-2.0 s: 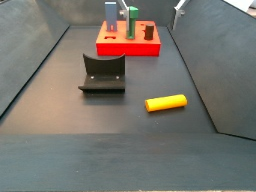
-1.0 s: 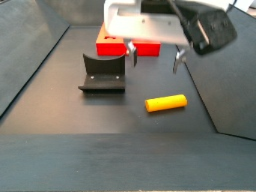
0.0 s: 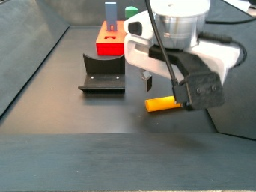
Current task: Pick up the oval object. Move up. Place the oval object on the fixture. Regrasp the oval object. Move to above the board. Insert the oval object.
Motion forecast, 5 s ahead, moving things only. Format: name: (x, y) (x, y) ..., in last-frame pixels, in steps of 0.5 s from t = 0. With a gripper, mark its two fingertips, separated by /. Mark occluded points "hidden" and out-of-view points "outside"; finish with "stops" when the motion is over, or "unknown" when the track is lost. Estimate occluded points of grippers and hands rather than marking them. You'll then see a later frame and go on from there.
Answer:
gripper: (149, 90)/(180, 102) (152, 95)/(179, 111) (149, 97)/(171, 116) (146, 97)/(165, 117) (148, 97)/(166, 117) (151, 97)/(168, 118) (149, 96)/(163, 118) stops

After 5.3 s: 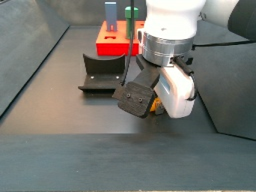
yellow oval peg: (166, 103) (165, 101) (165, 95) (166, 88) (168, 80) (170, 66) (175, 49) (167, 32) (142, 24) (124, 22) (110, 17)
gripper: (153, 101)/(158, 111) (151, 100)/(157, 110) (152, 99)/(157, 108) (152, 87)/(158, 97) (153, 78)/(159, 88) (154, 66)/(161, 76) (157, 49)/(165, 58) (152, 33)/(161, 42) (128, 27)/(139, 33) (113, 26)/(126, 30) (100, 23)/(116, 25)

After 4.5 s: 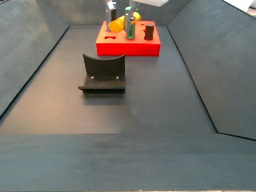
yellow oval peg: (124, 22) (110, 17) (105, 16) (102, 20) (104, 35) hidden hidden hidden hidden (104, 70) (104, 70)
gripper: (113, 26)/(126, 30) (100, 23)/(116, 25) (93, 25)/(109, 25) (95, 29)/(111, 28) (97, 52)/(112, 52) (97, 71)/(110, 71) (89, 78)/(117, 78) (85, 62)/(115, 63) (81, 45)/(115, 45) (82, 18)/(116, 17) (83, 6)/(117, 4)

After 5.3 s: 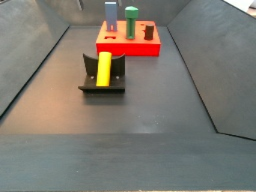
yellow oval peg: (104, 70) (104, 70) (104, 70) (104, 70) (104, 70) (104, 70) (104, 70) (105, 70) (109, 53) (114, 29) (118, 8)
gripper: (83, 8)/(117, 5) (83, 9)/(117, 5) (84, 7)/(119, 5) (83, 5)/(119, 4) (84, 9)/(120, 6) (89, 37)/(121, 34) (91, 56)/(121, 54) (96, 65)/(114, 63) (102, 48)/(116, 47) (106, 24)/(121, 24) outside

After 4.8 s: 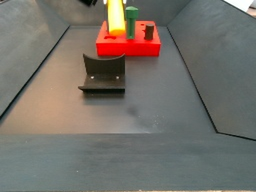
yellow oval peg: (116, 14) (121, 0) hidden hidden hidden hidden hidden (134, 2) (134, 9) (131, 11) (131, 11)
gripper: (108, 7)/(124, 7) outside outside outside outside outside outside outside (129, 5)/(138, 5) (126, 7)/(135, 8) (126, 8)/(135, 8)

